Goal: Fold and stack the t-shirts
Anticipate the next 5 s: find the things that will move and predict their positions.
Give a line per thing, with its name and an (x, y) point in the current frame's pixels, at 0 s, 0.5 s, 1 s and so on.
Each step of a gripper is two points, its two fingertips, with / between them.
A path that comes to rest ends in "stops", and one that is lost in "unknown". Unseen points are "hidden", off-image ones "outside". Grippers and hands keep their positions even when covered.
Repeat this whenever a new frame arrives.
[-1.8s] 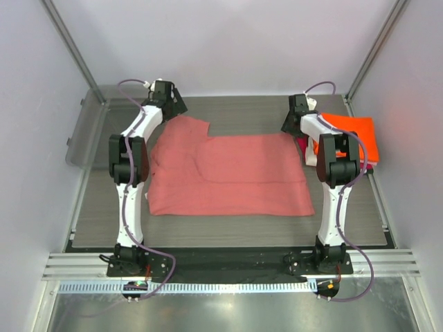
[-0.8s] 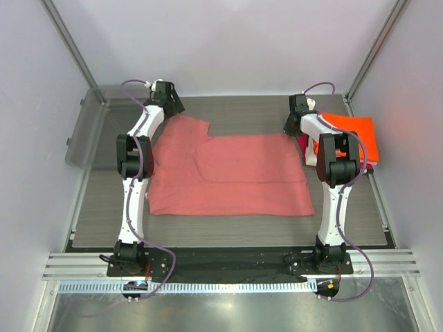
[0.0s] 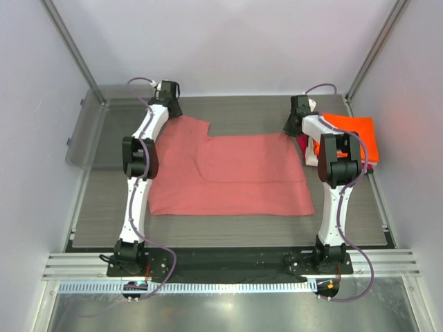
salmon pink t-shirt: (226, 173) (226, 173) (226, 173) (226, 172) (228, 177) (229, 183) stops
robot's left gripper: (172, 118)/(178, 116) (176, 117)/(176, 117) (179, 119)/(179, 119) (173, 113)/(173, 113) (163, 130)/(163, 130) (153, 157)/(153, 157) (150, 167)/(150, 167) (147, 184)/(163, 178) (155, 173)/(171, 165) (163, 172)/(177, 164) (162, 174)/(177, 166)
robot's right gripper: (288, 134)/(288, 134) (288, 135)/(288, 135) (288, 134)/(289, 134) (293, 133)/(294, 133) (298, 146)/(299, 146) (301, 164)/(301, 165) (302, 170)/(304, 171) (274, 162)/(284, 166) (199, 168)/(207, 169) (189, 171)/(195, 171) (204, 199)/(208, 199)

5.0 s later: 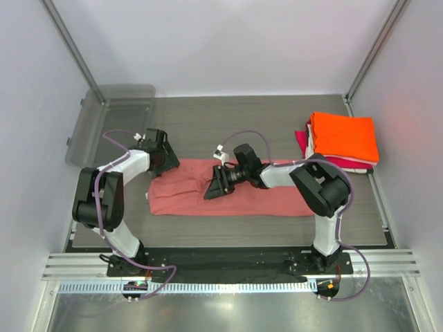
robot's left gripper: (162, 174)/(176, 166) (160, 171)/(175, 161) (164, 172)/(178, 163) (162, 173)/(177, 165) (159, 177)/(177, 167) (164, 200)/(180, 187) (179, 176)/(195, 166) (218, 131)/(234, 125) (210, 130)/(229, 125) (199, 129)/(218, 125) (201, 147)/(210, 145)
robot's right gripper: (204, 198)/(208, 198) (190, 174)/(196, 173) (178, 185)/(183, 184) (188, 219)/(192, 217) (243, 181)/(247, 181) (289, 201)/(289, 201) (277, 208)/(277, 208) (202, 219)/(203, 219) (239, 165)/(249, 167) (247, 149)/(260, 154) (246, 138)/(253, 142)

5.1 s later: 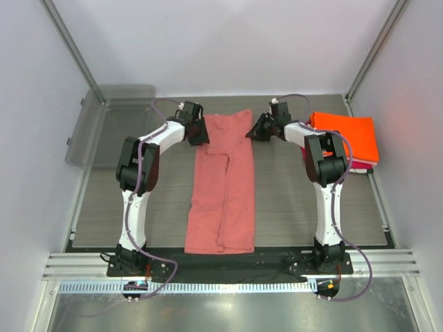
salmon pink t-shirt: (223, 185) (224, 171) (224, 167) (224, 167) (224, 167) (224, 166) (225, 156) (226, 142) stops
robot's left gripper: (203, 144)/(209, 142) (198, 128)/(211, 122) (185, 178)/(203, 172) (182, 218)/(193, 213) (187, 225)/(193, 221) (192, 227)/(192, 227) (203, 191)/(203, 191) (203, 142)/(203, 142) (202, 139)/(202, 139) (199, 147)/(199, 147) (201, 141)/(201, 141)
robot's right gripper: (247, 137)/(248, 137) (244, 117)/(253, 124) (252, 170)/(262, 175) (252, 220)/(263, 223) (254, 225)/(254, 226) (256, 226)/(256, 226) (256, 185)/(256, 186) (257, 143)/(258, 143) (255, 138)/(255, 138) (255, 138)/(255, 138) (252, 131)/(252, 131)

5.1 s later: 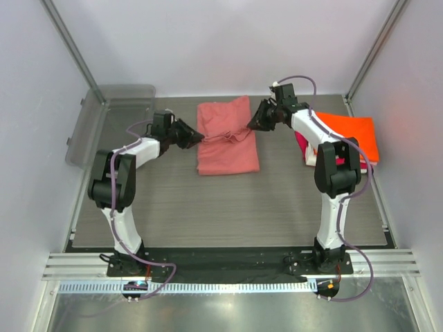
salmon pink t-shirt: (226, 138) (226, 138) (226, 138) (226, 138) (226, 141) (227, 150) (228, 159) (227, 159) (225, 151) stops
robot's left gripper: (201, 139)/(204, 136) (190, 151)/(203, 137) (196, 173)/(206, 165) (197, 175)/(205, 169) (201, 171)/(202, 171) (201, 191)/(201, 191) (204, 185)/(204, 184) (200, 161)/(200, 161) (194, 140)/(204, 127) (190, 144)/(202, 131) (196, 149)/(203, 143)
robot's right gripper: (248, 126)/(252, 128) (254, 144)/(267, 150) (255, 168)/(262, 171) (255, 171)/(256, 171) (253, 172)/(254, 172) (260, 185)/(261, 185) (265, 170)/(266, 170) (258, 145)/(258, 145) (247, 121)/(258, 128) (249, 132)/(260, 137) (253, 139)/(266, 143)

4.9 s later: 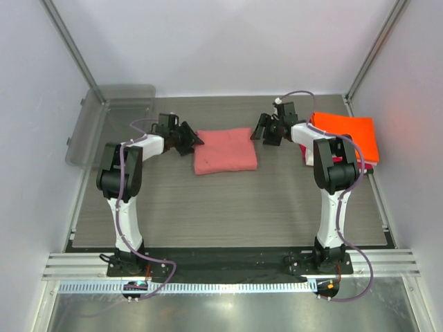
salmon pink t-shirt: (225, 151) (225, 150) (223, 150) (219, 150) (217, 150) (217, 150) (217, 150) (217, 156) (237, 144) (305, 141) (328, 137)
stack of folded orange, red and white shirts: (339, 142) (339, 142) (339, 142) (329, 142) (311, 142) stops
robot's left gripper: (195, 150)/(203, 142) (201, 146)/(202, 145) (200, 146)/(201, 145) (194, 146)/(195, 145) (187, 150)/(196, 142) (185, 149)/(197, 139) (191, 141)/(196, 136) (195, 142)/(195, 142) (211, 135)/(212, 135) (281, 130)/(282, 130) (307, 125)/(307, 125)
robot's right gripper: (252, 138)/(264, 143) (284, 146)/(297, 145) (304, 144)/(307, 143) (288, 149)/(289, 149) (257, 139)/(274, 139) (242, 137)/(257, 141) (236, 132)/(242, 135) (236, 136)/(237, 136) (264, 123)/(264, 123) (338, 115)/(339, 115) (358, 110)/(358, 111)

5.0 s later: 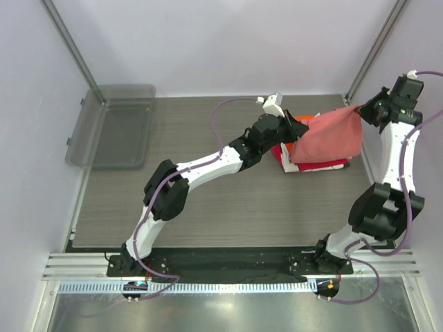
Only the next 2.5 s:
salmon pink t-shirt: (328, 137) (321, 131) (316, 132) stops
robot's left gripper: (306, 126)/(307, 126) (290, 119)/(293, 118) (251, 119)/(271, 113) (191, 131)/(211, 123) (168, 169)/(189, 163) (152, 188)/(172, 182)
robot's right gripper: (358, 111)/(359, 112) (332, 104)/(336, 108) (334, 91)/(352, 106) (283, 121)/(297, 123) (253, 175)/(274, 173) (259, 188)/(279, 188)

